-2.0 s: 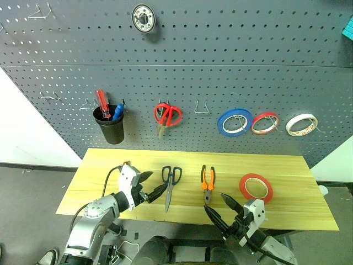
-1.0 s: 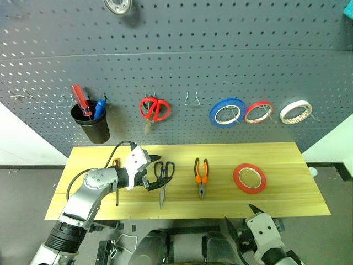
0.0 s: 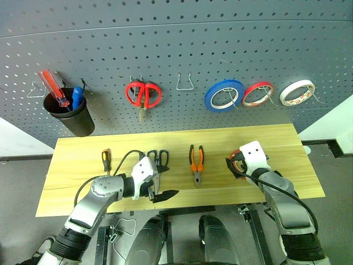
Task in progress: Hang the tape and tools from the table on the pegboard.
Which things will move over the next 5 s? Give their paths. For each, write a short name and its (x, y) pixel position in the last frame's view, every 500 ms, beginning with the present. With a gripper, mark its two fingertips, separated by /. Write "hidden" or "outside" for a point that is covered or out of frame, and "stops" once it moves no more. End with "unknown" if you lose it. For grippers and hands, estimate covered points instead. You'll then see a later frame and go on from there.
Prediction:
large red tape roll: (245, 163) (245, 163) (246, 162) (247, 160) (248, 160) (248, 160) (248, 160) (246, 160) (244, 160) (248, 165) (254, 170)
right gripper: (226, 158)/(247, 152) (224, 158)/(246, 152) (222, 164)/(245, 157) (222, 167)/(245, 160) (223, 165)/(246, 160) (223, 163)/(246, 159) (223, 164)/(246, 159) (226, 162)/(240, 159) (228, 160)/(234, 159) (231, 165)/(238, 163) (236, 170)/(243, 167)

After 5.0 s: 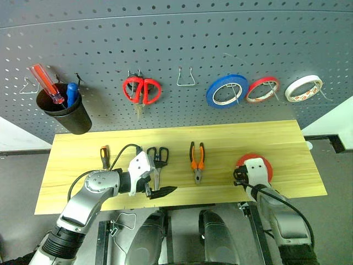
large red tape roll: (254, 170) (278, 159) (300, 140) (301, 115) (283, 98) (270, 98) (259, 91) (259, 92) (260, 92) (263, 91) (263, 89)
left gripper: (168, 163)/(178, 187) (168, 159)/(178, 182) (168, 154)/(178, 177) (167, 152)/(177, 174) (166, 152)/(177, 174) (165, 150)/(177, 172) (164, 149)/(176, 171) (164, 132)/(179, 156) (160, 137)/(174, 161) (147, 145)/(161, 167) (123, 157)/(137, 176)
right gripper: (236, 170)/(243, 167) (256, 160)/(265, 159) (273, 143)/(284, 141) (271, 120)/(284, 119) (256, 105)/(268, 103) (247, 106)/(258, 103) (236, 101)/(245, 97) (235, 102)/(245, 98) (235, 121)/(248, 116) (234, 169)/(255, 163) (207, 168)/(230, 163)

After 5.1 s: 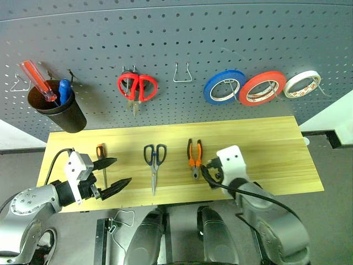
large red tape roll: (263, 88) (265, 83) (264, 79) (264, 78) (264, 78) (264, 78) (265, 77) (266, 75) (266, 74) (267, 74) (270, 74)
left gripper: (117, 159)/(132, 178) (126, 161)/(142, 179) (130, 161)/(146, 180) (131, 162)/(147, 180) (132, 161)/(148, 180) (132, 161)/(148, 179) (132, 162)/(148, 181) (133, 163)/(148, 182) (133, 164)/(148, 184) (132, 166)/(147, 186) (130, 156)/(145, 177)
right gripper: (201, 166)/(223, 160) (184, 157)/(208, 152) (179, 156)/(204, 151) (179, 153)/(205, 149) (180, 151)/(207, 146) (182, 148)/(210, 144) (183, 151)/(209, 147) (184, 154)/(207, 151) (184, 153)/(205, 151) (185, 152)/(203, 150) (189, 157)/(206, 152)

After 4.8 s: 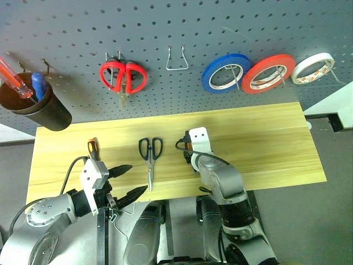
large red tape roll: (269, 73) (271, 74) (274, 76) (278, 81) (274, 81) (266, 79) stops
orange and black pliers: (194, 153) (204, 163) (214, 140) (215, 80) (202, 57) (210, 23) (189, 34) (194, 20) (193, 19) (194, 32) (194, 44)
left gripper: (132, 166)/(148, 185) (125, 142)/(141, 163) (118, 113)/(135, 136) (105, 87)/(126, 114) (110, 89)/(131, 114) (114, 94)/(133, 117) (117, 97)/(137, 119) (118, 97)/(137, 119) (118, 98)/(138, 121) (118, 100)/(137, 124) (117, 105)/(136, 128)
right gripper: (185, 152)/(202, 150) (195, 164)/(211, 155) (204, 146)/(222, 130) (200, 89)/(227, 73) (186, 61)/(215, 49) (195, 12)/(234, 6) (170, 31)/(203, 22) (175, 9)/(210, 0) (174, 7)/(210, 0) (175, 22)/(210, 16) (175, 40)/(211, 31)

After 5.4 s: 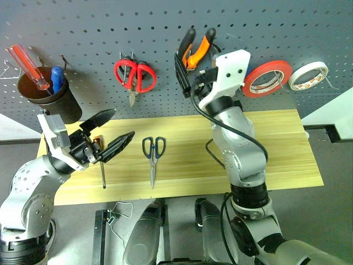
large red tape roll: (266, 79) (267, 79) (273, 81) (276, 82) (276, 82) (277, 83) stops
orange and black pliers: (194, 54) (200, 56) (205, 56) (210, 57) (210, 57) (211, 57) stops
blue-handled scissors: (153, 159) (153, 159) (156, 159) (158, 158) (158, 158) (159, 158) (159, 158) (159, 158) (157, 155) (157, 151) (162, 149)
left gripper: (116, 109)/(135, 131) (116, 128)/(132, 151) (124, 148)/(143, 162) (112, 162)/(141, 163) (123, 163)/(153, 161) (132, 163)/(161, 160) (138, 165)/(167, 162) (140, 162)/(168, 160) (146, 158)/(162, 157) (154, 157)/(159, 157) (158, 156)/(163, 156)
right gripper: (175, 54)/(211, 44) (189, 86)/(220, 74) (200, 140)/(223, 123) (204, 171)/(222, 149) (202, 173)/(219, 148) (200, 175)/(217, 149) (199, 175)/(216, 150) (199, 179)/(216, 154) stops

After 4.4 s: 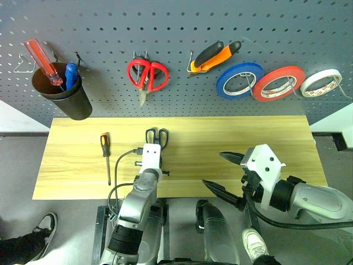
blue-handled scissors: (156, 151) (161, 150) (165, 148) (165, 139) (158, 126) (151, 113) (148, 109) (149, 106) (147, 102) (145, 103) (146, 99)
left gripper: (153, 157)/(158, 157) (157, 156)/(162, 156) (161, 155)/(166, 155) (160, 145)/(166, 147) (152, 133)/(158, 134) (143, 120)/(151, 122) (140, 116)/(149, 118) (142, 113)/(151, 115) (141, 109)/(150, 112) (133, 112)/(143, 114) (103, 120)/(121, 120)
right gripper: (202, 179)/(219, 153) (201, 180)/(219, 154) (201, 180)/(218, 155) (203, 176)/(220, 149) (207, 167)/(225, 138) (211, 158)/(231, 128) (218, 149)/(237, 118) (221, 145)/(239, 114) (220, 147)/(239, 116) (220, 148)/(239, 118) (219, 151)/(238, 120)

